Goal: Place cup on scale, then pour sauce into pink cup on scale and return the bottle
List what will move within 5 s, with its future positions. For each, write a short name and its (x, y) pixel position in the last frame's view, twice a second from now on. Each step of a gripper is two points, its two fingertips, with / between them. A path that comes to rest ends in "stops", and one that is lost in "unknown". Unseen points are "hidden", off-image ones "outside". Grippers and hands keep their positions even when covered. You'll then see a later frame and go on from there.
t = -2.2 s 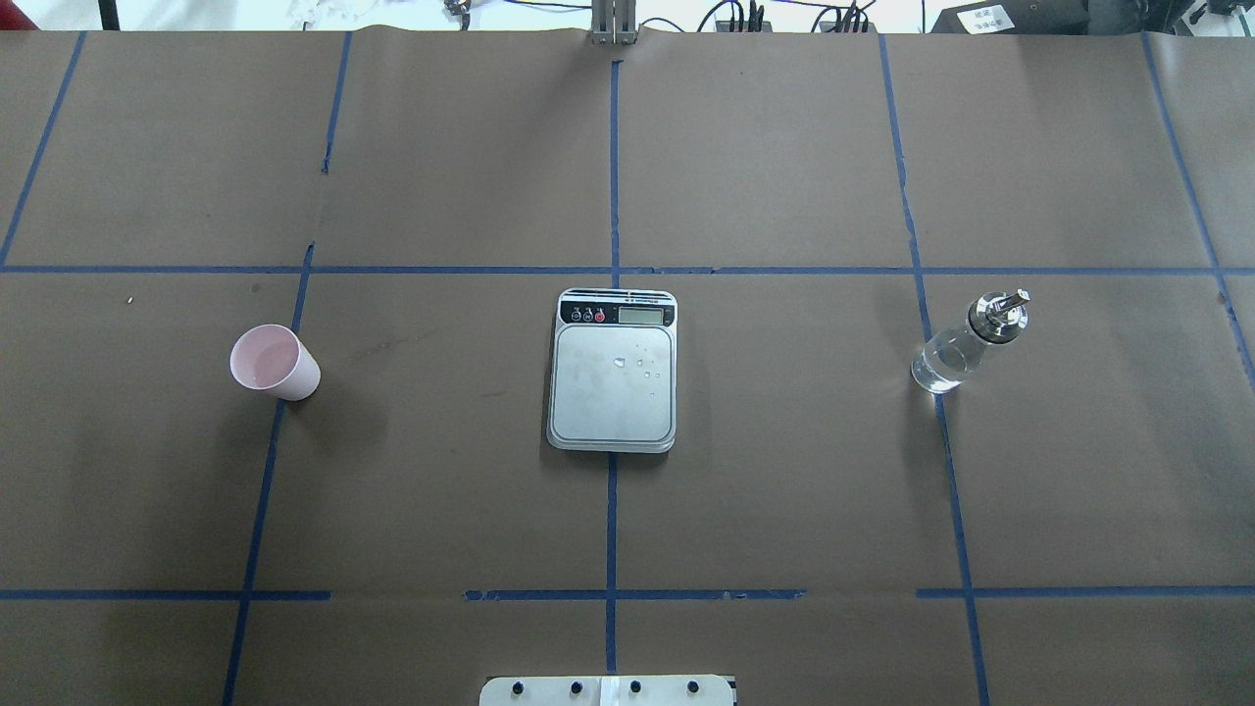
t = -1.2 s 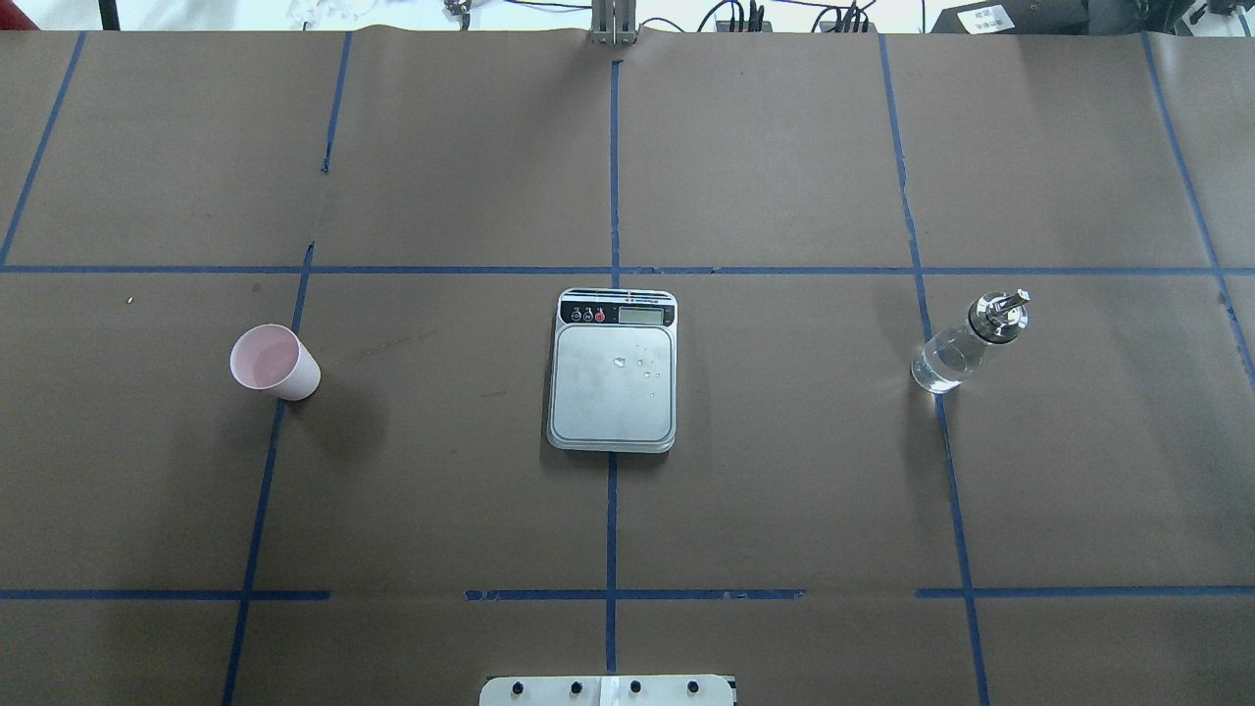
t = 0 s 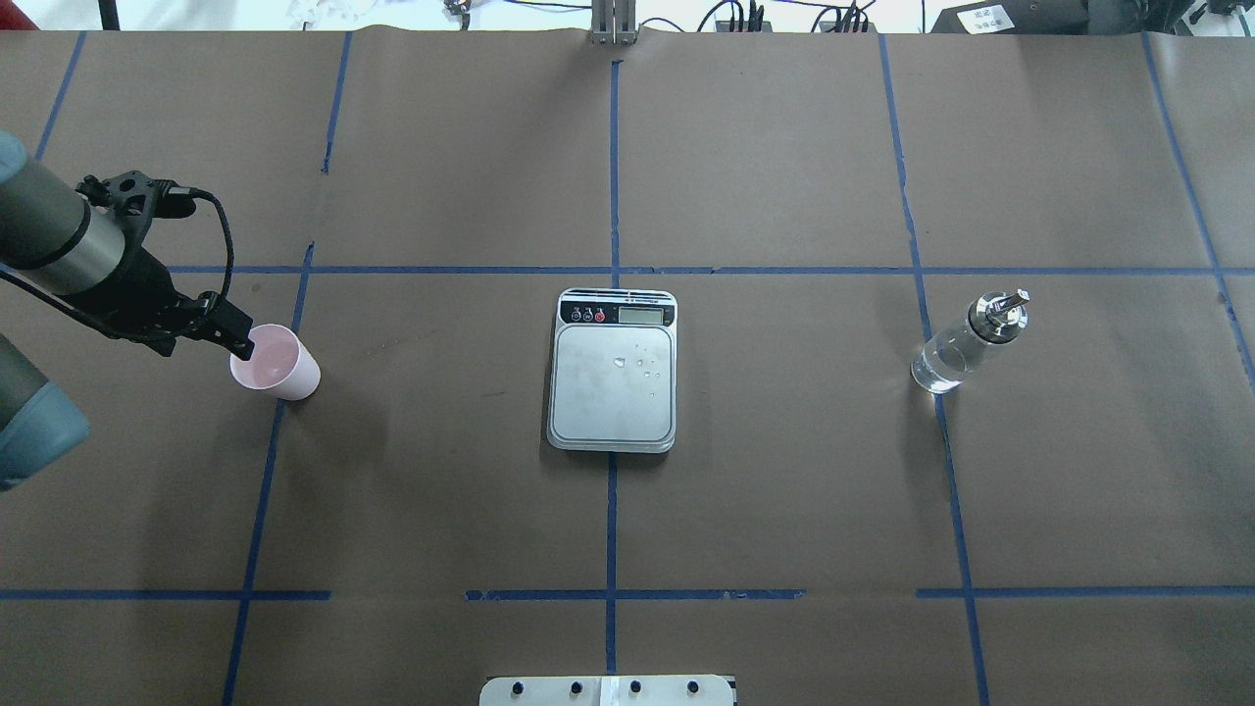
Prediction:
pink cup: (275, 363) (275, 363) (275, 363) (275, 363) (289, 350) (350, 310) (494, 310) (568, 316) (601, 342) stops
robot's left gripper: (174, 349)/(246, 354) (188, 357)/(260, 360) (200, 360)/(265, 363) (237, 371)/(259, 372) (262, 359)/(264, 359) (326, 314)/(329, 313) (453, 323)/(456, 323) (536, 327)/(539, 326) (570, 359)/(573, 358) (577, 361)/(580, 361) (568, 363)/(600, 354)

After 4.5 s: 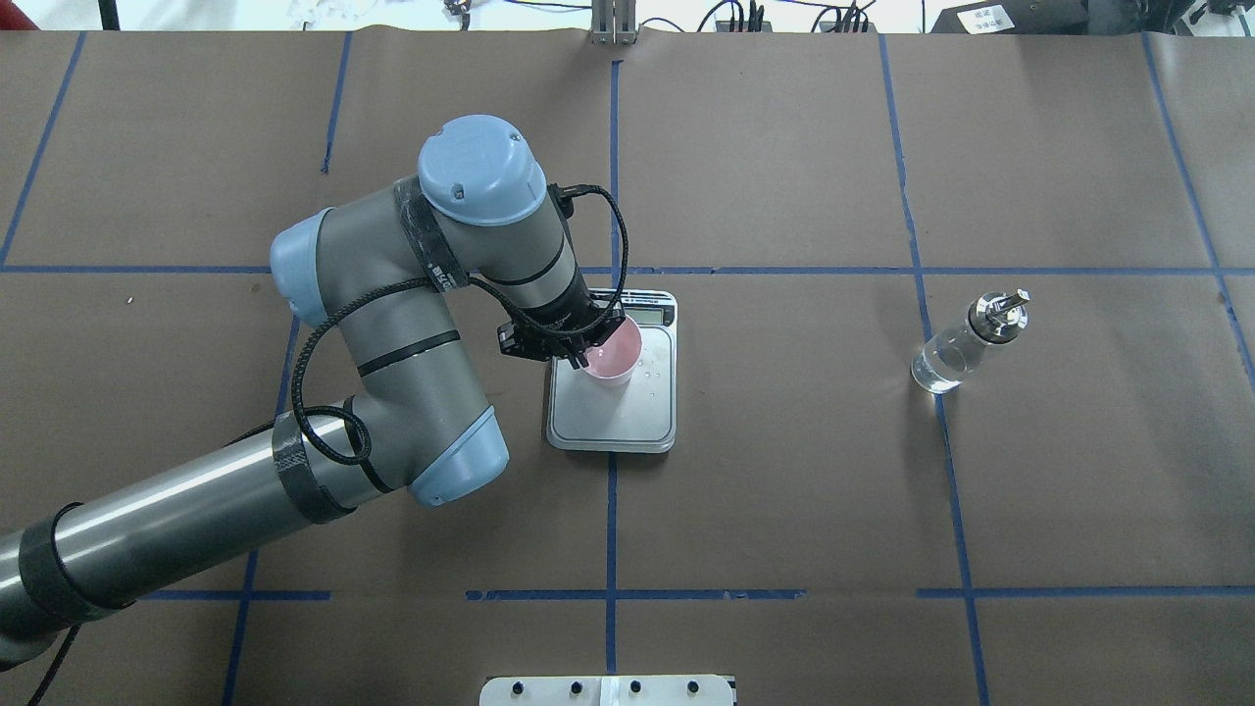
robot's left gripper: (577, 361)/(580, 361) (569, 363)/(600, 355) (542, 337)/(592, 322) (440, 281)/(491, 261) (374, 248)/(424, 227) (365, 238)/(415, 217) (361, 235)/(412, 214) (355, 237)/(405, 216) (318, 235)/(368, 218) (228, 204)/(282, 196) (214, 200)/(269, 192)
robot's right gripper: outside outside (1244, 246)/outside (1138, 288)/(1205, 281) (1037, 342)/(1111, 337) (987, 368)/(1066, 362) (937, 398)/(1018, 393) (932, 377)/(1012, 376) (933, 358)/(1013, 358) (938, 359)/(1012, 359) (923, 356)/(997, 355)

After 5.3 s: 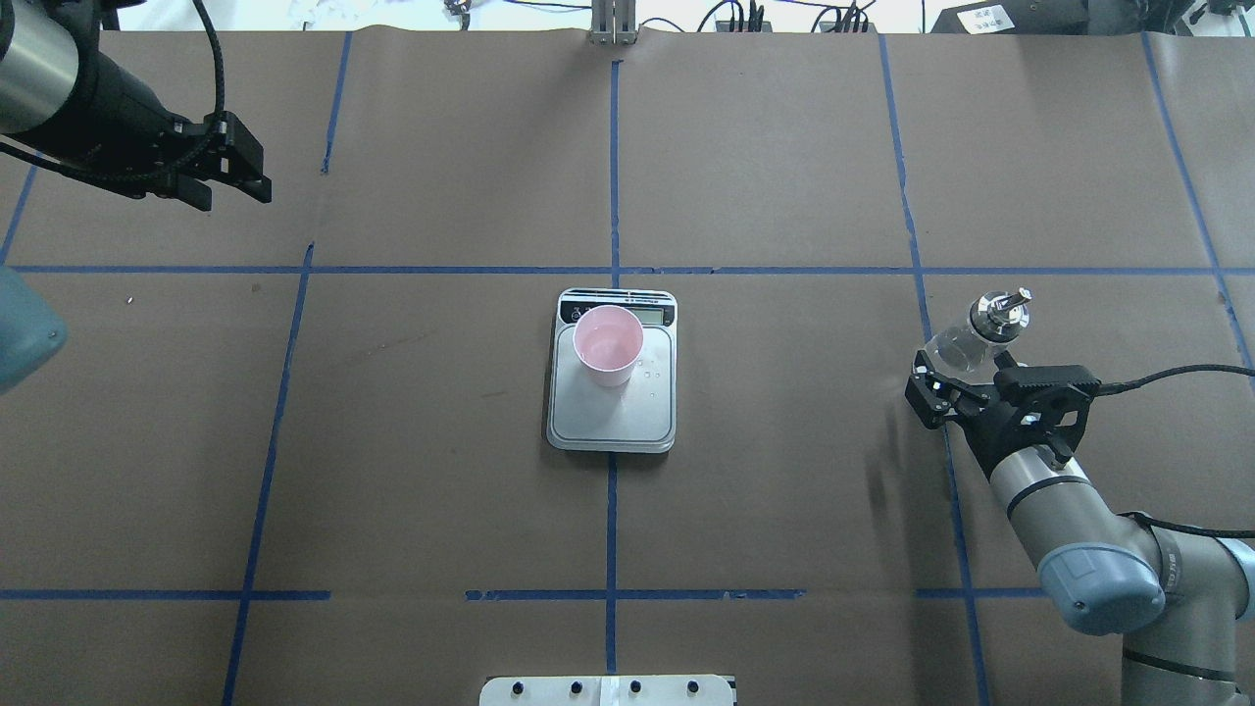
clear bottle with metal spout: (969, 341) (967, 341) (963, 341) (968, 339) (939, 317) (909, 296) (870, 280) (806, 277) (777, 291) (767, 298) (758, 293)
robot's left gripper: (211, 201)/(266, 193) (210, 202)/(265, 194) (211, 203)/(267, 196) (211, 204)/(267, 196) (210, 203)/(265, 196) (208, 202)/(263, 194) (127, 185)/(184, 183) (19, 158)/(80, 168) outside/(45, 164) outside/(43, 167) outside/(44, 168)
robot's right gripper: (921, 355)/(994, 353) (917, 353)/(990, 348) (914, 341)/(987, 335) (926, 329)/(994, 324) (929, 311)/(983, 307) (876, 276)/(931, 270) (819, 273)/(877, 261) (757, 278)/(810, 253) (745, 291)/(786, 256) (744, 302)/(764, 261) (737, 299)/(747, 257)

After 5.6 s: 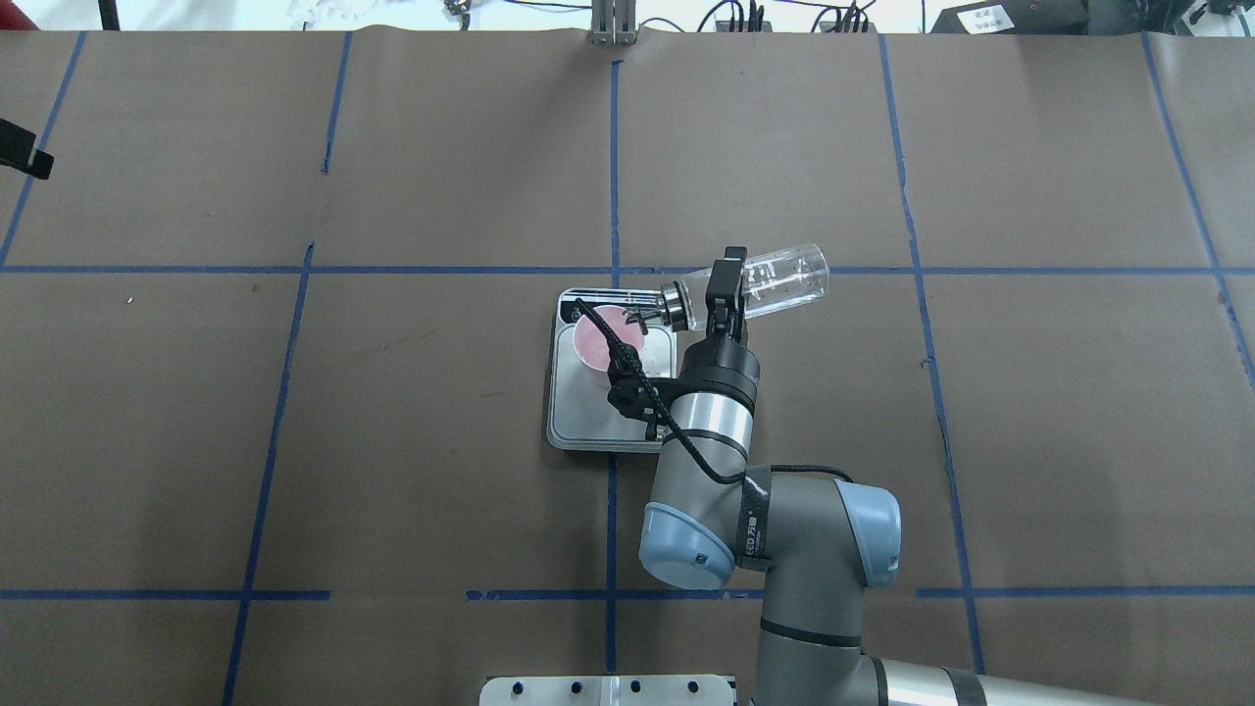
clear bottle with metal spout: (747, 288) (747, 281) (747, 274) (748, 283) (750, 306) (788, 319) (845, 328) (902, 336) (929, 339) stops
robot's right gripper: (739, 291)/(736, 250) (743, 281)/(731, 241) (743, 274)/(729, 234) (744, 271)/(737, 230) (732, 302)/(756, 266) (750, 313)/(796, 285) (793, 312)/(853, 303) (865, 317)/(921, 319) (901, 313)/(955, 317) stops

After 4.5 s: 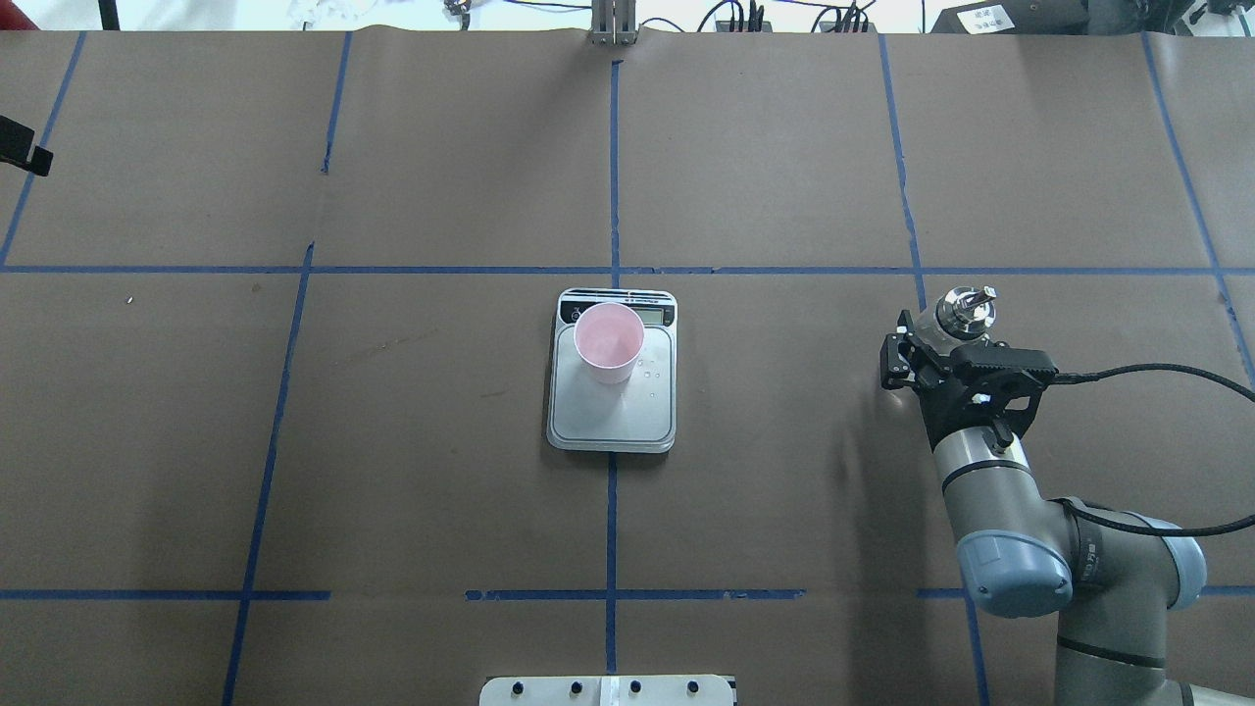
robot's left gripper: outside/(44, 165) outside/(43, 164) outside/(44, 164) outside/(44, 163) outside/(44, 162) outside/(44, 162) outside/(43, 162) outside/(42, 165) outside/(41, 172) outside/(27, 200) outside
robot's right gripper: (905, 316)/(959, 320) (905, 320)/(959, 324) (893, 328)/(969, 333) (904, 329)/(981, 335) (904, 331)/(981, 336) (894, 352)/(971, 355) (923, 401)/(1001, 399) (993, 441)/(1074, 436) (1048, 419)/(1129, 409) (1113, 358)/(1194, 343) (1228, 273)/outside

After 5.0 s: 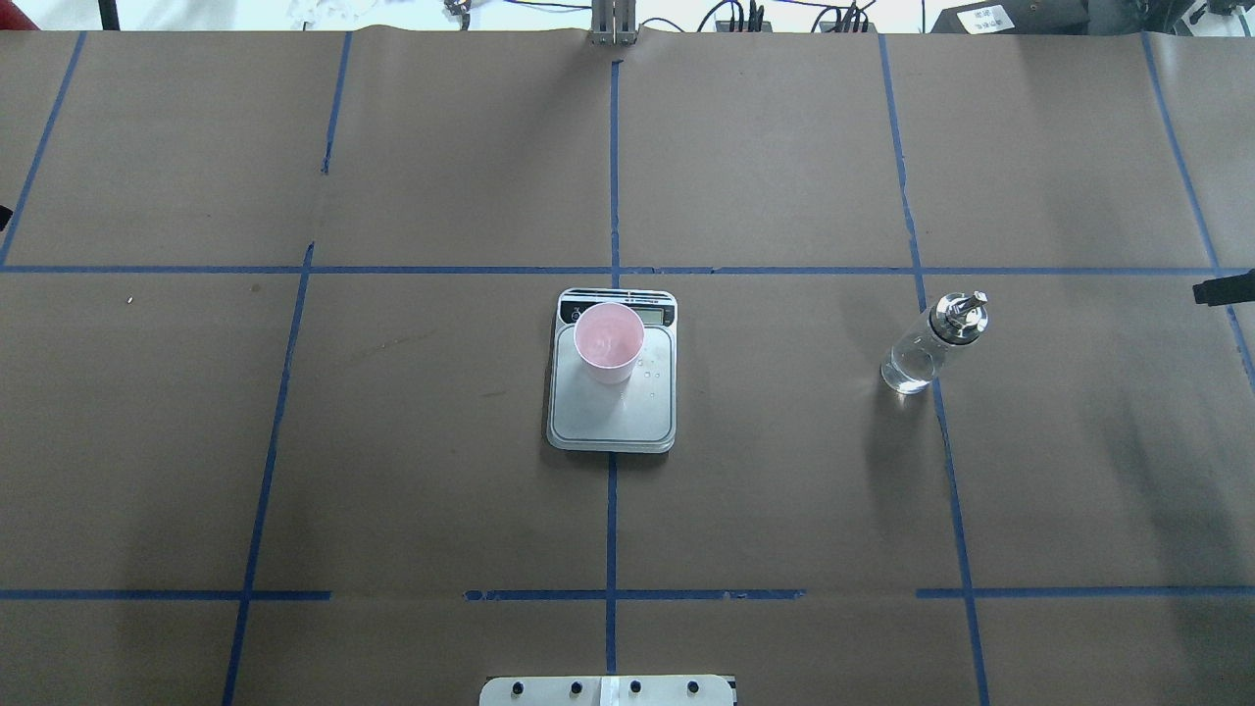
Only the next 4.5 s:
robot's right gripper: (1237, 266)/outside outside outside outside outside outside outside outside stops

